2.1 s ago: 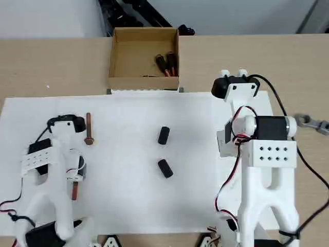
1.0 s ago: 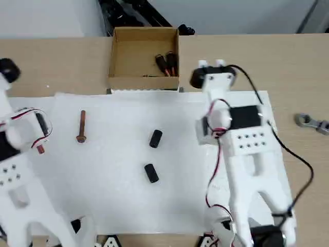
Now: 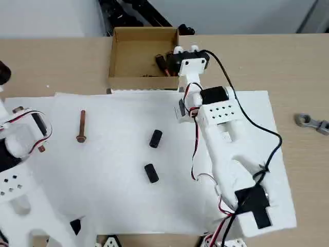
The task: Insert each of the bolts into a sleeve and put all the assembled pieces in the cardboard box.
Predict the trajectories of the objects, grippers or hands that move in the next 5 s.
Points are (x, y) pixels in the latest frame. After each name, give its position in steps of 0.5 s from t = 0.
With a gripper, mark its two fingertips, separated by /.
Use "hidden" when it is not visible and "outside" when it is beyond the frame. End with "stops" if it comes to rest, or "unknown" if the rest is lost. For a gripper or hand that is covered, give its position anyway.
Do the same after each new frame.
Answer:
copper bolt: (30, 129) (31, 130) (31, 131) (31, 131) (31, 131) (31, 131) (31, 131) (35, 125) (47, 109) (49, 106) (49, 106)
black sleeve: (156, 138) (156, 138) (156, 138) (156, 138) (158, 138) (195, 133) (231, 127) (253, 124) hidden (228, 70) (192, 81)
left gripper: (21, 121)/(28, 117) (21, 123)/(29, 118) (22, 123)/(29, 119) (22, 123)/(29, 119) (22, 123)/(29, 119) (22, 123)/(29, 119) (22, 123)/(29, 119) (27, 118)/(35, 114) (40, 104)/(49, 100) (43, 101)/(52, 98) (43, 101)/(52, 98)
right gripper: (183, 120)/(199, 118) (164, 127)/(180, 129) (144, 136)/(161, 139) (144, 140)/(162, 144) (151, 139)/(163, 142) (188, 137)/(201, 138) (225, 135)/(238, 135) (241, 129)/(254, 127) (225, 115)/(239, 114) (220, 78)/(234, 78) (183, 89)/(198, 90)

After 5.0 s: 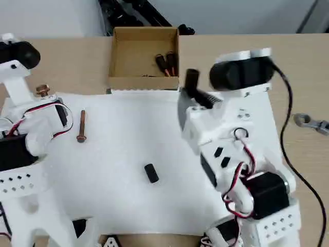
copper bolt: (49, 106) (66, 94) (76, 88) (118, 83) (146, 79) (138, 95) (137, 102) (140, 105) (142, 109) stops
black sleeve: (192, 81) (161, 124) (178, 121) (165, 124) (161, 130) (162, 129) (156, 134) (151, 137) stops
left gripper: (43, 101)/(52, 98) (60, 92)/(69, 89) (70, 87)/(80, 83) (113, 83)/(124, 81) (141, 78)/(154, 79) (132, 94)/(147, 93) (131, 100)/(145, 98) (134, 103)/(148, 101) (137, 107)/(150, 106) stops
right gripper: (183, 89)/(198, 90) (159, 134)/(170, 126) (173, 127)/(185, 122) (160, 130)/(171, 123) (155, 136)/(167, 128) (157, 135)/(168, 127) (151, 140)/(161, 131) (147, 143)/(157, 134) stops

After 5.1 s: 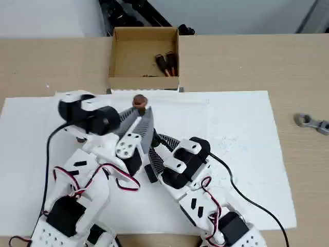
copper bolt: (143, 110) (145, 116) (147, 122) (148, 126) (153, 128) (167, 121) (172, 85) (157, 52) (150, 50) (145, 69) (144, 73)
black sleeve: (154, 137) (153, 137) (153, 137) (153, 136) (157, 135) (167, 121) (171, 84) (157, 51) (149, 49) (142, 69) (140, 73)
left gripper: (137, 108)/(151, 107) (140, 108)/(156, 109) (143, 109)/(162, 112) (144, 113)/(166, 118) (141, 119)/(166, 127) (113, 119)/(131, 124) (69, 117)/(75, 117) (73, 121)/(80, 121) (70, 124)/(79, 124) (63, 129)/(77, 128) (57, 118)/(75, 117)
right gripper: (149, 144)/(159, 134) (149, 144)/(159, 134) (149, 144)/(159, 134) (150, 144)/(160, 134) (153, 142)/(163, 132) (162, 128)/(173, 120) (165, 91)/(178, 85) (153, 58)/(164, 54) (150, 51)/(163, 47) (154, 59)/(171, 55) (167, 58)/(185, 54)

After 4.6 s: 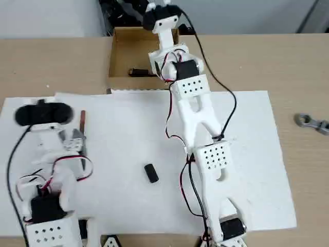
copper bolt: (82, 127) (82, 127) (82, 127) (82, 127) (84, 126) (85, 125) (78, 123) (85, 128) (91, 144) (92, 149) (91, 149)
left gripper: (61, 130)/(76, 129) (56, 115)/(74, 114) (59, 113)/(78, 112) (68, 120)/(85, 119) (76, 125)/(91, 125) (82, 124)/(89, 124) (75, 122)/(82, 123) (82, 126)/(86, 132) (87, 142)/(89, 149) (87, 143)/(90, 152) (69, 132)/(80, 141)
right gripper: (155, 60)/(172, 56) (170, 58)/(188, 54) (186, 78)/(206, 73) (205, 112)/(226, 108) (220, 139)/(242, 135) (220, 139)/(242, 135) (220, 138)/(242, 134) (220, 135)/(242, 131) stops

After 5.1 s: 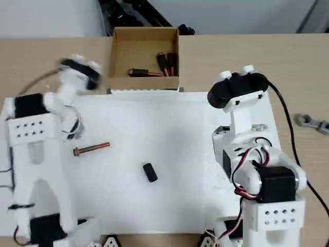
copper bolt: (91, 149) (91, 149) (91, 149) (91, 149) (92, 150) (93, 152) (77, 147) (56, 140) (36, 133) (26, 137) (24, 143)
black sleeve: (150, 172) (150, 172) (150, 172) (150, 172) (149, 173) (148, 173) (144, 172) (140, 171) (136, 170) stops
white paper sheet: (126, 164) (126, 164) (126, 164) (126, 164) (125, 164) (124, 164) (120, 163) (117, 162) (113, 161) stops
left gripper: (65, 129)/(78, 138) (63, 142)/(73, 140) (68, 152)/(79, 143) (77, 160)/(93, 146) (81, 157)/(94, 147) (84, 153)/(92, 146) (68, 145)/(76, 140) (49, 137)/(56, 132) (29, 129)/(36, 124) (19, 132)/(26, 127) (17, 138)/(24, 133)
right gripper: (221, 135)/(242, 131) (215, 126)/(236, 120) (213, 122)/(234, 116) (212, 122)/(233, 116) (212, 122)/(233, 116) (212, 122)/(233, 116) (194, 129)/(214, 123) (171, 138)/(190, 132) (148, 146)/(166, 141) (134, 159)/(151, 153) (127, 169)/(143, 162)

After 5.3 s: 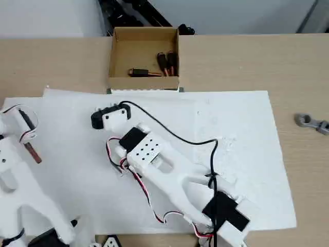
copper bolt: (27, 145) (27, 145) (27, 144) (27, 143) (26, 140) (24, 134) (37, 123) (52, 109) (67, 91) (105, 81) (131, 93)
black sleeve: (136, 170) (135, 170) (135, 170) (135, 170) (134, 170) hidden hidden hidden hidden (174, 134) (167, 137)
left gripper: (20, 140)/(27, 136) (20, 140)/(27, 136) (20, 140)/(27, 135) (19, 139)/(27, 134) (18, 135)/(26, 131) (16, 129)/(24, 125) (29, 117)/(37, 112) (44, 101)/(52, 97) (59, 83)/(68, 79) (98, 76)/(109, 73) (124, 87)/(138, 85)
right gripper: (126, 173)/(142, 166) (124, 177)/(140, 167) (127, 175)/(140, 168) (129, 174)/(140, 168) (137, 161)/(148, 155) (158, 129)/(169, 124) (195, 142)/(207, 138) (225, 158)/(237, 154) (203, 140)/(216, 136) (166, 136)/(180, 130) (160, 139)/(173, 131)

